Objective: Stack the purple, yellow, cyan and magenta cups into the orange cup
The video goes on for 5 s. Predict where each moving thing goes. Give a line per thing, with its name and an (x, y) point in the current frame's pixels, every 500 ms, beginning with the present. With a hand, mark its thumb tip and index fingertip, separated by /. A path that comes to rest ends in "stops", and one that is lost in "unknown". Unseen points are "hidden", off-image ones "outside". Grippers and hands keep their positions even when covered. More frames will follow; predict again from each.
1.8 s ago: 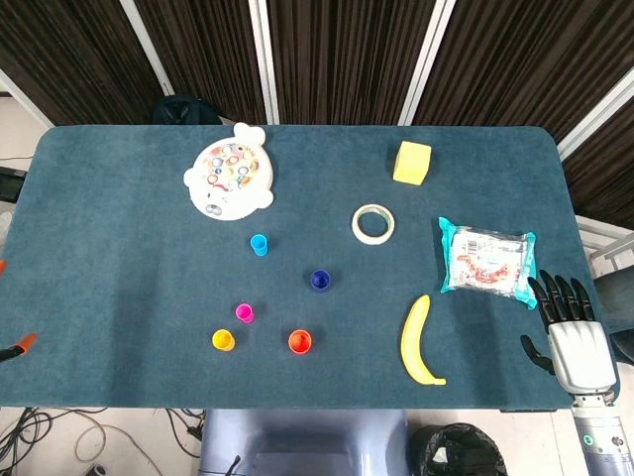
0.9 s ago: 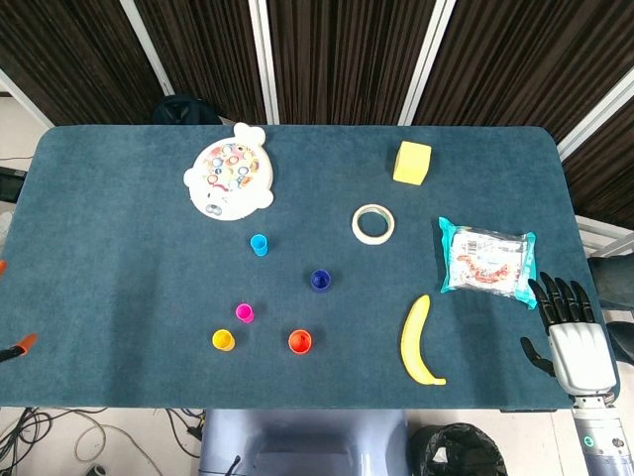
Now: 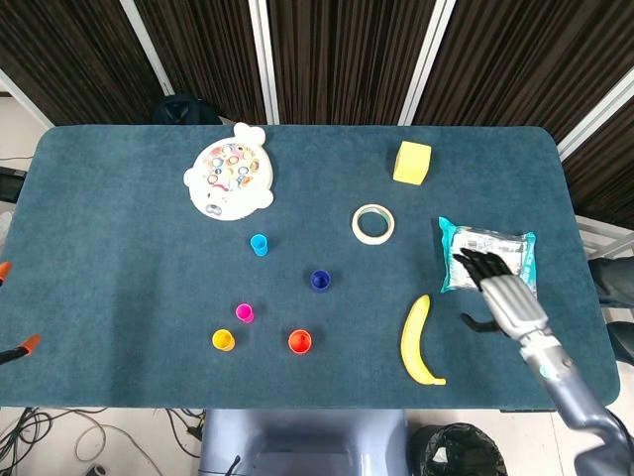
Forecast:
purple cup: (320, 281) (320, 281) (320, 281) (320, 281) (320, 281) (319, 282) (321, 280) (342, 315) (336, 347) (319, 342) (305, 336)
left robot hand: (39, 336)/(10, 264) (39, 336)/(11, 263) (40, 336)/(12, 263) (40, 336)/(12, 263) (40, 336)/(12, 263) (41, 336)/(13, 263) (40, 336)/(12, 263) (44, 338)/(17, 265) stops
right robot hand: (462, 315)/(454, 255) (397, 306)/(382, 251) (347, 301)/(330, 251) (328, 299)/(314, 259) (324, 294)/(313, 265) (322, 292)/(315, 269) (323, 291)/(318, 269) (346, 328)/(335, 303) (342, 360)/(328, 333) (325, 353)/(311, 329) (311, 347)/(298, 324)

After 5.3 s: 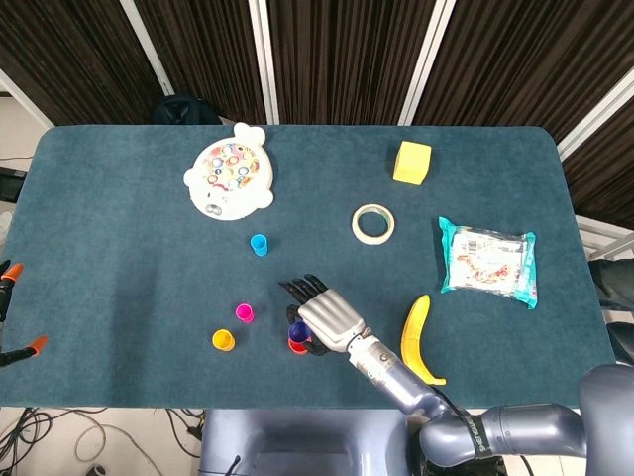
right robot hand: (305, 343)/(292, 321) (305, 345)/(292, 323) (307, 348)/(294, 326) (308, 351)/(295, 328) (308, 352)/(295, 330) (310, 354)/(293, 327) (308, 352)/(279, 310) (286, 351)/(252, 305) (257, 350)/(222, 308) (244, 345)/(213, 305) (238, 344)/(210, 307)

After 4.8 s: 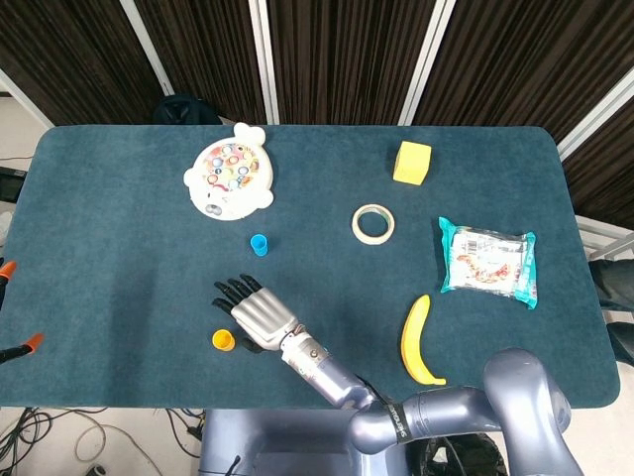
yellow cup: (223, 340) (223, 340) (223, 340) (223, 340) (224, 341) (225, 344) (226, 343) (245, 330) (273, 335) (290, 342) (298, 343)
right robot hand: (243, 341)/(213, 302) (234, 347)/(207, 315) (234, 353)/(210, 323) (233, 353)/(211, 325) (232, 352)/(213, 326) (232, 353)/(215, 330) (232, 352)/(218, 330) (251, 340)/(237, 318) (279, 345)/(265, 322) (296, 353)/(282, 330) (304, 354)/(290, 331)

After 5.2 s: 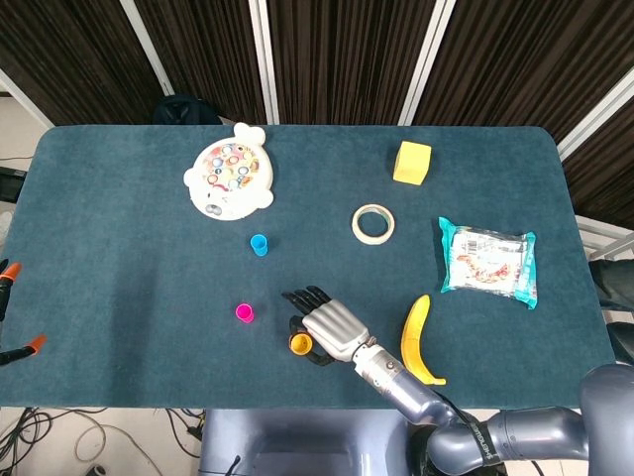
left robot hand: (45, 336)/(19, 264) (44, 336)/(18, 264) (43, 335)/(17, 264) (42, 335)/(15, 263) (37, 333)/(9, 261) (35, 331)/(7, 259) (34, 331)/(4, 259) stops
right robot hand: (307, 354)/(293, 332) (308, 352)/(291, 326) (313, 334)/(289, 292) (322, 282)/(306, 237) (299, 268)/(286, 226) (281, 265)/(271, 224) (269, 263)/(262, 229) (260, 263)/(254, 230) (259, 258)/(254, 229) stops

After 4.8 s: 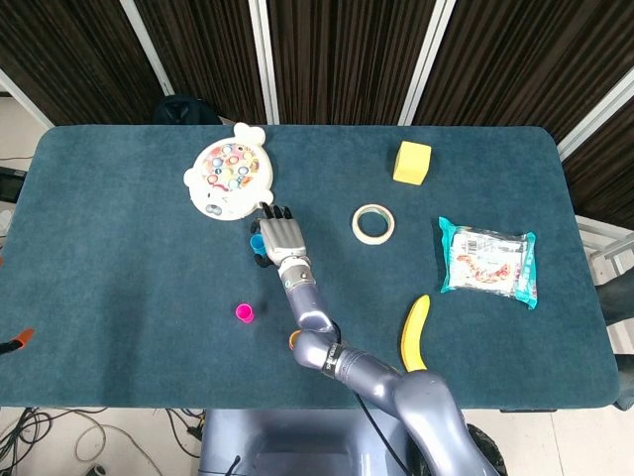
cyan cup: (259, 245) (259, 245) (259, 246) (256, 242) (264, 263) (304, 297) (323, 317) (319, 326) (316, 334) (310, 339) (305, 340)
left robot hand: (33, 330)/(1, 259) (32, 330)/(0, 259) (33, 331)/(1, 259) (32, 330)/(1, 259) (34, 332)/(2, 260) (37, 333)/(8, 261) (41, 334)/(14, 262) stops
right robot hand: (256, 256)/(253, 232) (256, 255)/(254, 234) (256, 255)/(254, 235) (253, 251)/(251, 232) (263, 274)/(257, 251) (304, 310)/(296, 288) (325, 330)/(315, 308) (321, 338)/(310, 317) (317, 346)/(307, 325) (311, 351)/(301, 330) (306, 352)/(296, 331)

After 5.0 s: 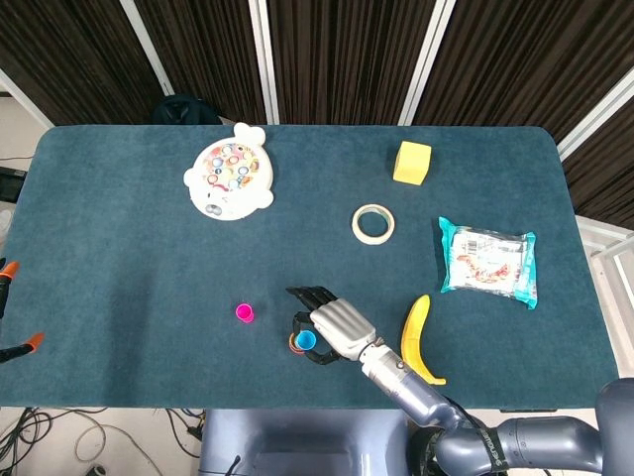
right robot hand: (306, 352)/(296, 331) (301, 352)/(292, 332) (303, 352)/(293, 332) (303, 350)/(280, 312) (294, 328)/(271, 280) (276, 316)/(259, 273) (265, 323)/(249, 289) (260, 323)/(248, 296) (254, 325)/(243, 300) (248, 324)/(238, 302) (246, 322)/(238, 302)

